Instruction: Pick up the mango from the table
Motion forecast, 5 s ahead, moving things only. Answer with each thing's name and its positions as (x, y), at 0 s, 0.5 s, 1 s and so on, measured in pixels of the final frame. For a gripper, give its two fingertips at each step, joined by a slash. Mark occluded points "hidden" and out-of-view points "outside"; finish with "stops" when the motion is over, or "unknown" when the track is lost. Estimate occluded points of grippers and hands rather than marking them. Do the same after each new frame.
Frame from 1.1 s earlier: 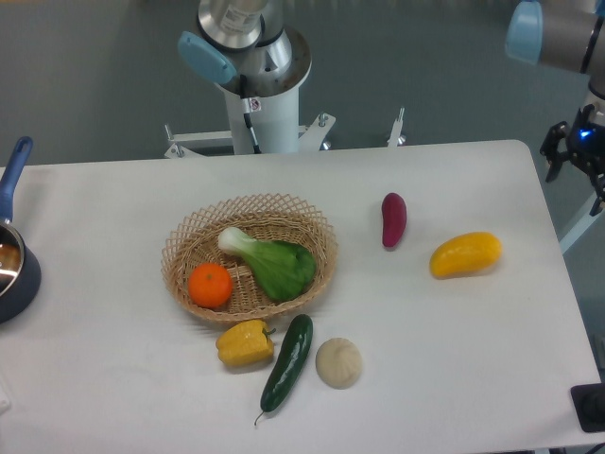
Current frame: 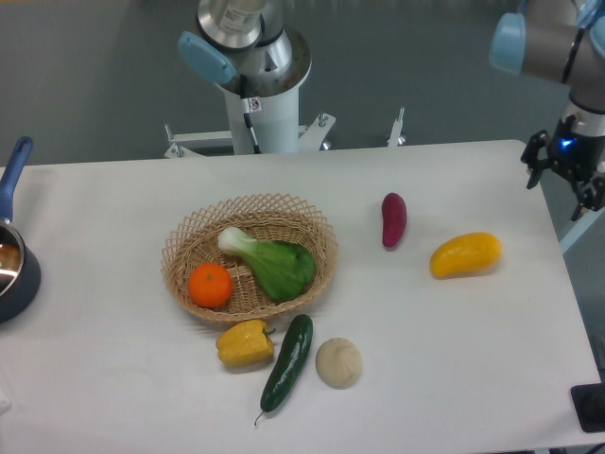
yellow mango: (465, 254) (465, 254) (465, 254) (465, 254) (465, 254) (463, 253) (461, 253) (462, 252) (470, 248) (470, 246) (436, 236)
gripper: (576, 215)/(534, 186) (541, 219)/(500, 192) (511, 241)/(470, 214) (499, 253)/(463, 222) (489, 258)/(456, 225) (483, 261)/(451, 228) (480, 261)/(449, 228) (477, 259)/(454, 235) (487, 251)/(469, 233) (498, 254)/(466, 241) (462, 235)/(424, 223)

